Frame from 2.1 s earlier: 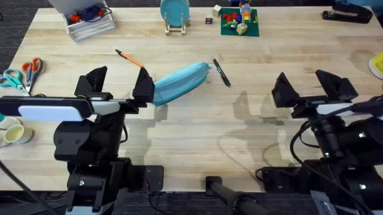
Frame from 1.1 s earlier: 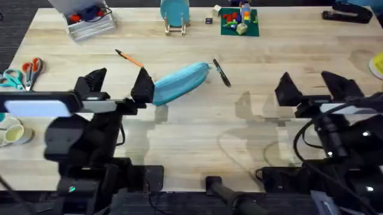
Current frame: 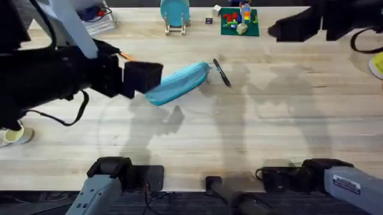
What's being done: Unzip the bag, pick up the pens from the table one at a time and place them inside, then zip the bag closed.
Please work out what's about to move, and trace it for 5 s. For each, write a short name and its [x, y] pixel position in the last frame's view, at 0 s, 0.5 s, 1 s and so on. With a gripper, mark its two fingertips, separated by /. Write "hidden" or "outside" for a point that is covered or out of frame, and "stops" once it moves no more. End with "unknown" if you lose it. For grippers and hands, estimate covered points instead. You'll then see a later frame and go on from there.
robot's left gripper: [120, 50]/[156, 63] [132, 61]/[163, 79] [129, 61]/[161, 79] [130, 70]/[158, 96] [139, 72]/[159, 98] [137, 75]/[156, 96] [142, 84]/[158, 102] [147, 82]/[162, 100] [154, 86]/[159, 92] [156, 89]/[156, 89] [156, 89]/[156, 89]
robot's right gripper: [271, 27]/[299, 14] [264, 44]/[284, 21] [264, 45]/[283, 19] [264, 45]/[283, 19] [264, 45]/[283, 18] [264, 45]/[283, 18] [264, 45]/[283, 18] [264, 45]/[283, 18] [264, 45]/[283, 18] [264, 46]/[283, 18] [266, 28]/outside

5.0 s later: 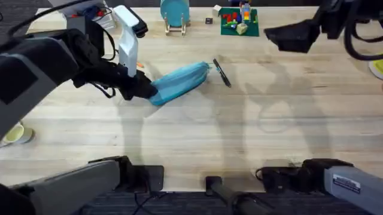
robot's right gripper: [266, 28]/outside [254, 13]/outside [243, 21]/outside [248, 26]/outside [238, 43]/[239, 10] [222, 61]/[219, 34] [213, 73]/[208, 50] [211, 78]/[206, 56] [208, 77]/[205, 66] [207, 71]/[207, 71] [210, 65]/[210, 65]

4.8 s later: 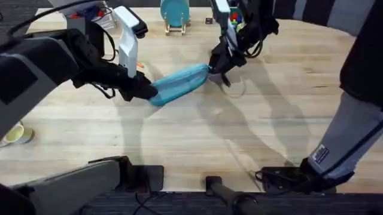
robot's right gripper: [209, 70]/[209, 70] [210, 58]/[210, 58] [207, 58]/[207, 58] [200, 63]/[200, 63] [199, 57]/[199, 57] [190, 63]/[190, 62] [176, 74]/[176, 74] [165, 80]/[165, 80] [163, 89]/[153, 74] [177, 103]/[159, 77] [197, 71]/[188, 37]

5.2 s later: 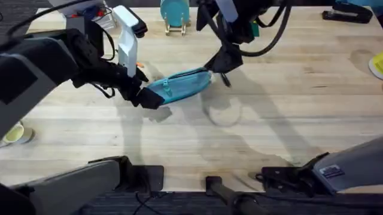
robot's left gripper: [149, 81]/[163, 98] [151, 83]/[165, 99] [141, 74]/[159, 92] [118, 61]/[147, 81] [117, 68]/[147, 87] stops
robot's right gripper: [204, 65]/[197, 31] [204, 65]/[198, 30] [205, 65]/[198, 31] [205, 66]/[199, 33] [205, 66]/[199, 33] [201, 48]/[201, 48] [190, 40]/[190, 40] [184, 22]/[184, 22] [194, 45]/[194, 45] [192, 59]/[192, 59] [192, 66]/[192, 66]

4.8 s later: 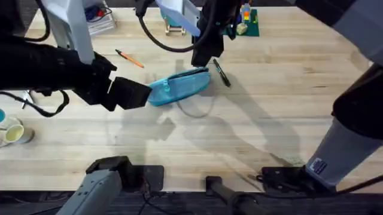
robot's right gripper: [194, 64]/[194, 64] [187, 75]/[187, 75] [183, 77]/[183, 77] [182, 89]/[183, 66] [182, 89]/[182, 66] [183, 79]/[189, 56] [202, 43]/[220, 24] [212, 30]/[237, 24] [223, 33]/[250, 25] [224, 63]/[247, 56] [219, 77]/[241, 69]

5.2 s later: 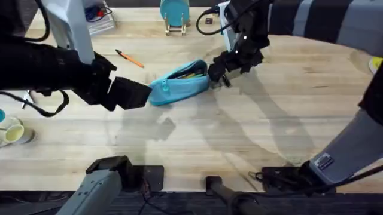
black pen: [222, 73] [222, 73] [227, 70] [228, 69] [230, 61] [229, 41] [217, 29] [205, 42] [199, 59] [188, 69] [187, 74]
robot's right gripper: [218, 79]/[240, 71] [221, 78]/[239, 73] [231, 74]/[231, 74] [231, 74]/[231, 74] [234, 77]/[234, 77] [233, 43]/[233, 43] [226, 38]/[226, 38] [220, 48]/[220, 48] [213, 60]/[213, 60] [201, 69]/[201, 69] [196, 75]/[196, 74]

